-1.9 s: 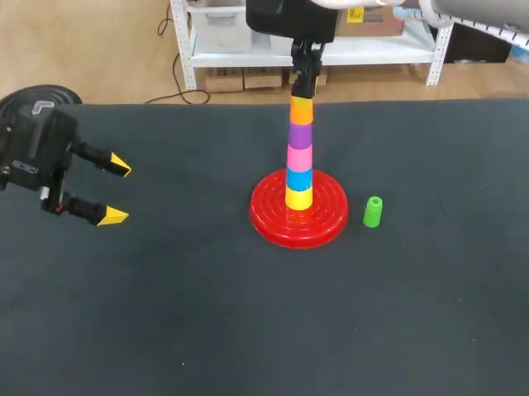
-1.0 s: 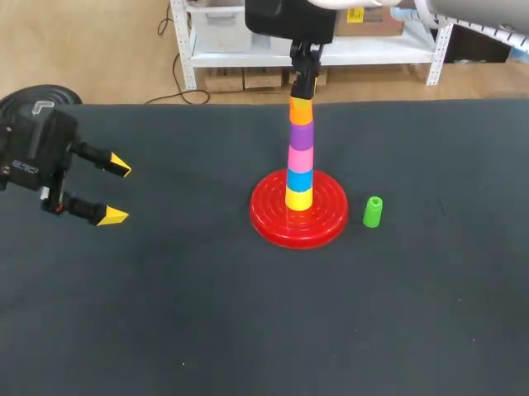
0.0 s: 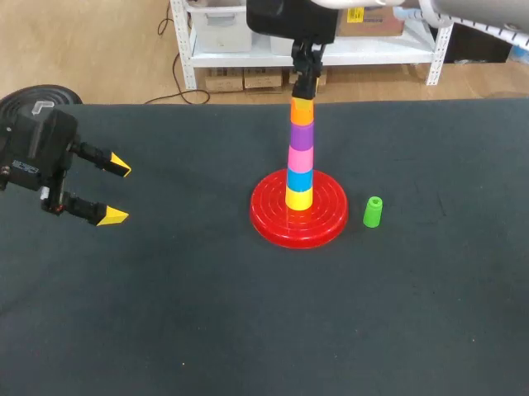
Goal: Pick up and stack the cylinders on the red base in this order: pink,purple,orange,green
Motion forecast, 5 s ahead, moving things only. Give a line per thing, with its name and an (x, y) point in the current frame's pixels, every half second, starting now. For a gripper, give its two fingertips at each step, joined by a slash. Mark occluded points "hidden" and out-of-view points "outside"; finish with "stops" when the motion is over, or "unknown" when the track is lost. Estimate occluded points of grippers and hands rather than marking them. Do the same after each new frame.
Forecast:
robot's right gripper: (304, 107)/(309, 95) (306, 107)/(311, 95) (305, 109)/(309, 98) (305, 111)/(309, 99) (302, 114)/(306, 101) (301, 112)/(305, 100) (299, 116)/(313, 80) (330, 113)/(352, 74) (361, 170)/(385, 131) (372, 199)/(392, 161) (372, 215)/(388, 177)

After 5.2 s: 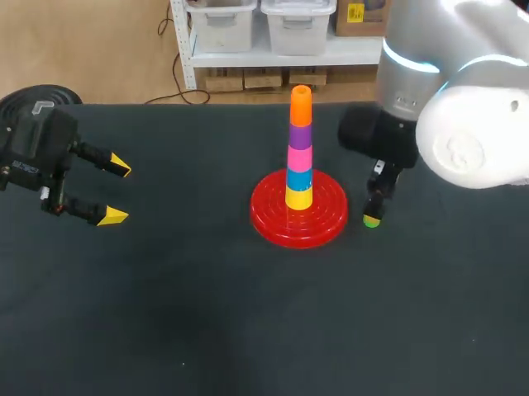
green cylinder: (373, 212) (373, 212) (373, 212) (373, 212) (373, 212) (373, 213) (370, 189) (367, 159) (365, 129) (338, 90) (318, 78)
robot's right gripper: (373, 219)/(389, 183) (373, 223)/(388, 187) (370, 222)/(382, 187) (368, 224)/(380, 190) (368, 225)/(381, 191) (371, 217)/(376, 202) (371, 214)/(375, 204) (379, 191)/(384, 181) (366, 127)/(369, 116) (337, 86)/(340, 74) (317, 74)/(318, 62)

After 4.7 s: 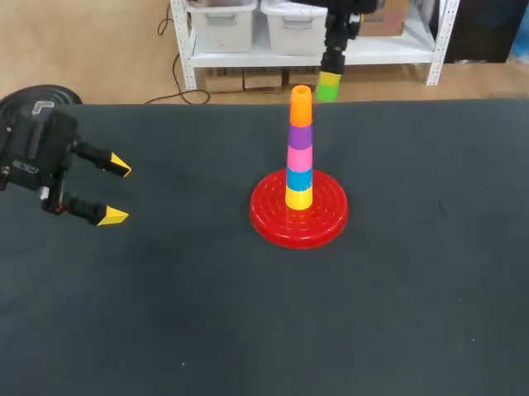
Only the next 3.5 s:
green cylinder: (329, 82) (311, 75) (304, 76) stops
robot's right gripper: (329, 81)/(331, 68) (311, 74)/(311, 62) (304, 76)/(305, 64) stops

